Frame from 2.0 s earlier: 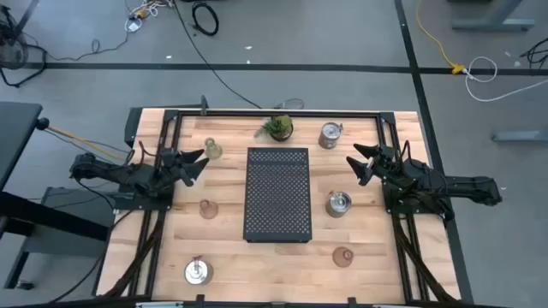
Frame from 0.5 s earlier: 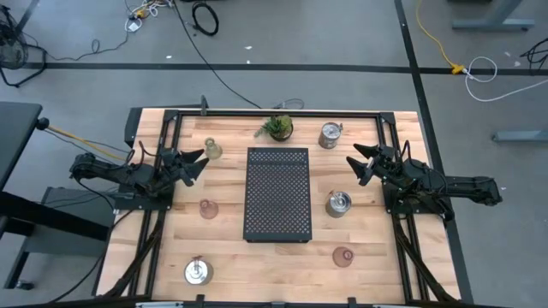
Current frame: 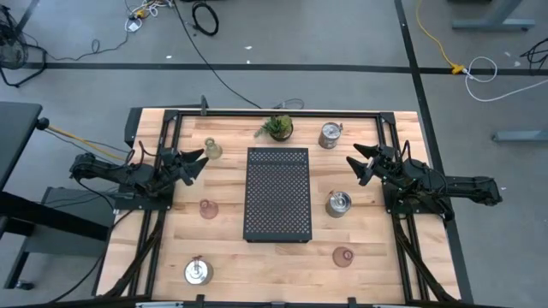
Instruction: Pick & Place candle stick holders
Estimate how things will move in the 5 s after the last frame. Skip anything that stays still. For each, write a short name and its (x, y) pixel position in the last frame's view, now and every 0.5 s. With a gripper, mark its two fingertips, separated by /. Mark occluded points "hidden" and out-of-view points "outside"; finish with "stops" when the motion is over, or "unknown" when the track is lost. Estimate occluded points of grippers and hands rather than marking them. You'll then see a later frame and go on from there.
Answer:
robot's right gripper: (345, 157)/(353, 145) (346, 156)/(353, 144) (351, 150)/(354, 142) (361, 137)/(364, 134) (374, 127)/(373, 127) (394, 119)/(384, 120) (344, 97)/(359, 96) (318, 105)/(337, 101) (324, 123)/(342, 117) (324, 133)/(340, 124) (319, 130)/(336, 122)

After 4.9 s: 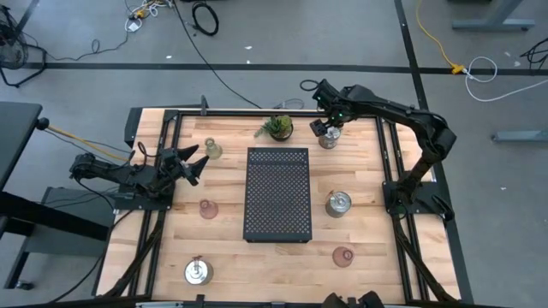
robot's right gripper: (321, 130)/(337, 122) (321, 126)/(338, 117) (323, 124)/(340, 115) (335, 119)/(353, 109) (323, 133)/(339, 122) (323, 135)/(340, 126) stops

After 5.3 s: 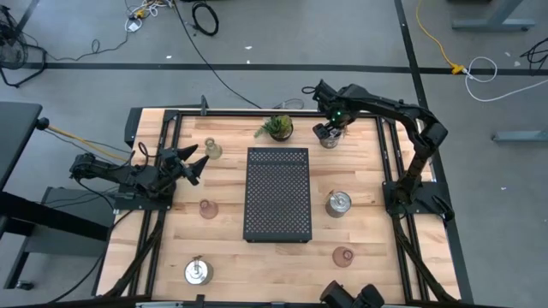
robot's right gripper: (324, 136)/(339, 127) (324, 131)/(339, 122) (323, 136)/(338, 127) (322, 136)/(337, 128) (322, 137)/(336, 128) (319, 137)/(334, 129) (320, 137)/(334, 129) (313, 131)/(328, 123) stops

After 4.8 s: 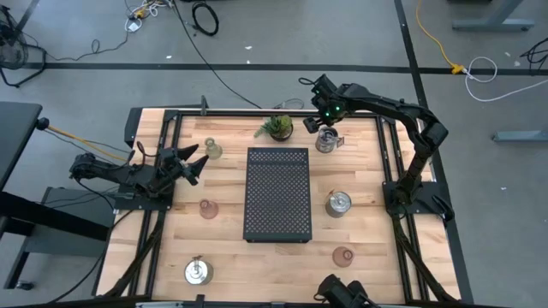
glass jar candle holder: (327, 139) (327, 139) (326, 142) (325, 142) (326, 142) (326, 142) (332, 139) (328, 134) (313, 145) (302, 159) (297, 161)
robot's right gripper: (308, 131)/(323, 124) (314, 134)/(330, 126) (317, 143)/(333, 135) (316, 143)/(332, 136) (316, 144)/(332, 135) (319, 144)/(332, 137) (324, 145)/(337, 136) (328, 132)/(341, 121) (310, 148)/(323, 135) (291, 162)/(305, 149) (291, 162)/(304, 149)

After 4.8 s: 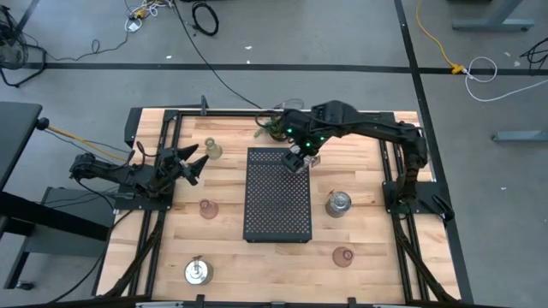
robot's right gripper: (291, 163)/(304, 150) (290, 163)/(304, 150) (287, 167)/(302, 152) (285, 166)/(299, 151) (286, 166)/(299, 151) (285, 166)/(298, 150) (284, 165)/(298, 150) (293, 157)/(307, 142) (308, 155)/(323, 140) (328, 177)/(344, 163) (337, 199)/(353, 186)

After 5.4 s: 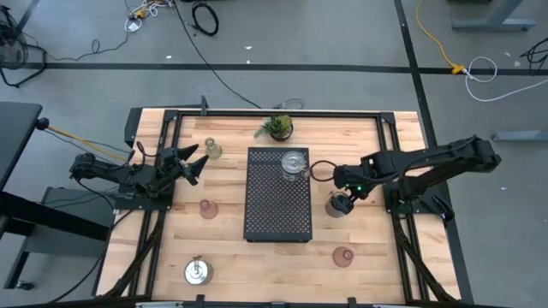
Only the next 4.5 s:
smoky glass jar candle holder: (338, 204) (338, 204) (338, 204) (338, 204) (338, 204) (337, 204) (339, 204) (342, 202) (346, 198) (344, 187)
robot's right gripper: (339, 208)/(352, 194) (336, 209)/(350, 194) (333, 208)/(347, 194) (331, 210)/(345, 196) (331, 210)/(346, 196) (328, 208)/(342, 194) (330, 209)/(342, 197) (336, 207)/(347, 195) (343, 199)/(353, 188) (343, 189)/(351, 176)

